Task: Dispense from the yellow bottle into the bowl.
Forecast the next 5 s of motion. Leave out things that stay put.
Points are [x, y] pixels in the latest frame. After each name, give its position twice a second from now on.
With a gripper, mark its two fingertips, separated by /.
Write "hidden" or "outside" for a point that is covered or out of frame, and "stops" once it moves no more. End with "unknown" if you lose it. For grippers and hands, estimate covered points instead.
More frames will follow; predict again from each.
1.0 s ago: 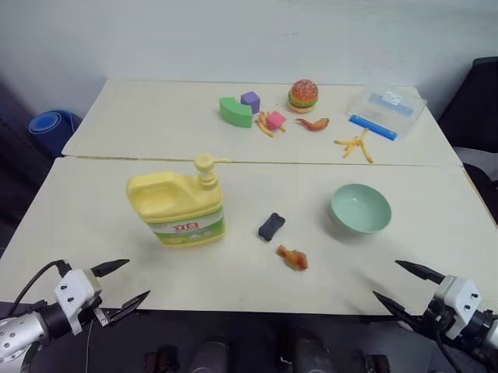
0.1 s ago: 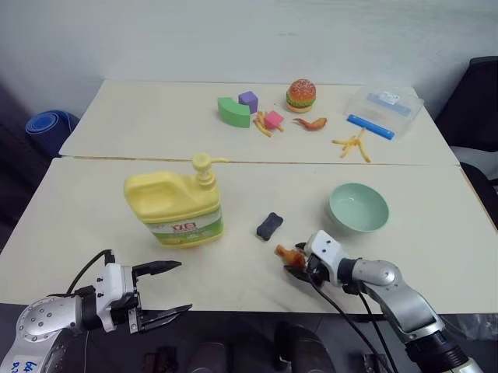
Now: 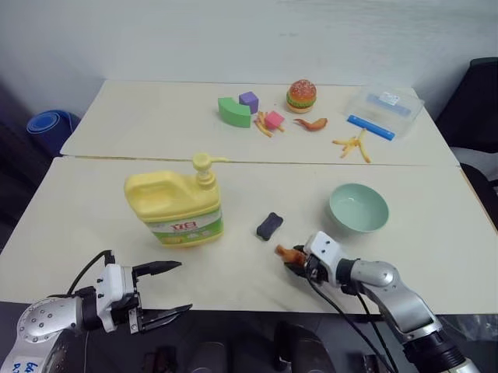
toy chicken drumstick: [293, 257] [377, 251] [418, 254] [418, 254] [408, 250] hidden [408, 250] [408, 250] hidden hidden [408, 250]
black and yellow sponge: [270, 226] [270, 226] [270, 226] [270, 226] [261, 223] [314, 200] [437, 226] [404, 218] [404, 218] [404, 218] hidden
green bowl: [360, 208] [360, 208] [360, 208] [360, 208] [351, 204] [351, 204] [351, 204] [351, 204] [343, 200] [313, 188] [275, 174]
left gripper: [182, 263]/[192, 305] [197, 253]/[207, 295] [205, 242]/[216, 282] [184, 245]/[200, 280] [176, 239]/[195, 273] [203, 233]/[219, 270] [216, 231]/[230, 270] [206, 228]/[221, 264] [201, 225]/[218, 262] [172, 187]/[185, 212] [151, 135]/[156, 141]
right gripper: [293, 248]/[284, 263] [379, 244]/[364, 258] [412, 236]/[387, 256] [282, 207]/[269, 235] [258, 217]/[250, 227] [307, 193]/[300, 201] [431, 218]/[424, 224] [366, 195]/[346, 223] [328, 201]/[314, 217] [302, 200]/[297, 206] [274, 195]/[270, 203]

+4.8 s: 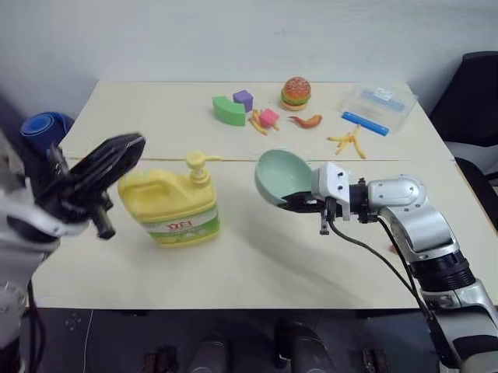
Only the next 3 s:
green bowl: [285, 178] [261, 169] [237, 160] [252, 168] [283, 188] [306, 206] [314, 216]
left gripper: [140, 134]/[145, 141] [168, 137]/[172, 142] [197, 139]/[199, 143] [201, 152]/[204, 155] [196, 171]/[198, 174] [186, 203]/[191, 212] [161, 249]/[176, 276]
right gripper: [282, 198]/[277, 206] [263, 190]/[260, 199] [245, 182]/[242, 191] [257, 188]/[254, 198] [286, 206]/[283, 215] [312, 215]/[307, 231] [350, 224]/[337, 258]

